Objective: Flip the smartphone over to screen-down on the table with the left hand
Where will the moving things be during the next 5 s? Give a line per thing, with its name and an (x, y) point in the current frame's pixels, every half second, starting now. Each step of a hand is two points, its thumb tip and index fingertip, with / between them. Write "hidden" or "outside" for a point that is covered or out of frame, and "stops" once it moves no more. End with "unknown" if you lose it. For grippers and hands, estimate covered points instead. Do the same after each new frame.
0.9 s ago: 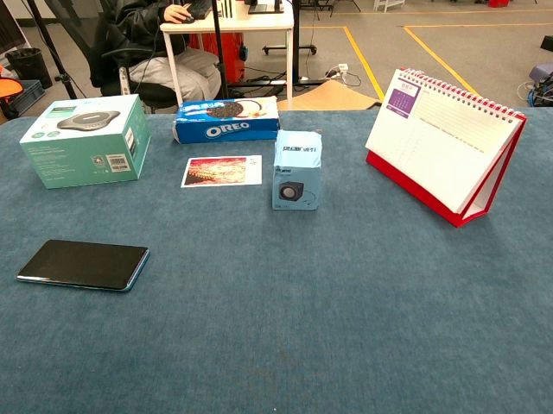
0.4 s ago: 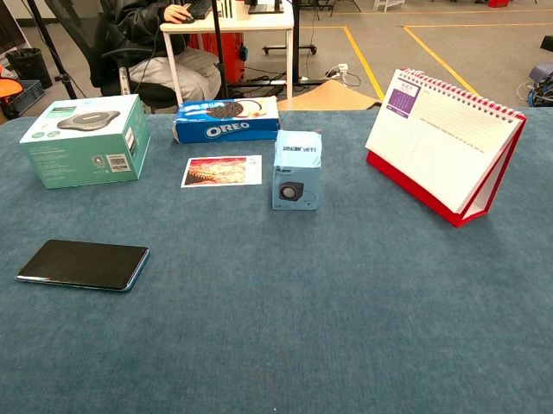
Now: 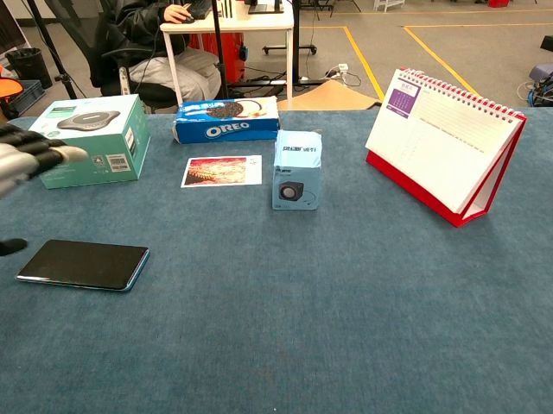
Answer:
light blue smartphone: (85, 265) (85, 265) (85, 265) (85, 265) (84, 264) (105, 248) (129, 224) (141, 216) (144, 215) (151, 227) (134, 245)
left robot hand: (25, 244)/(86, 155) (86, 276)/(139, 202) (90, 284)/(135, 212) (100, 299)/(143, 230) (103, 296)/(139, 239) (119, 273)/(149, 220) (132, 238)/(155, 179) (131, 212)/(155, 159) (124, 199)/(153, 155) (128, 208)/(157, 168) (121, 224)/(153, 171)

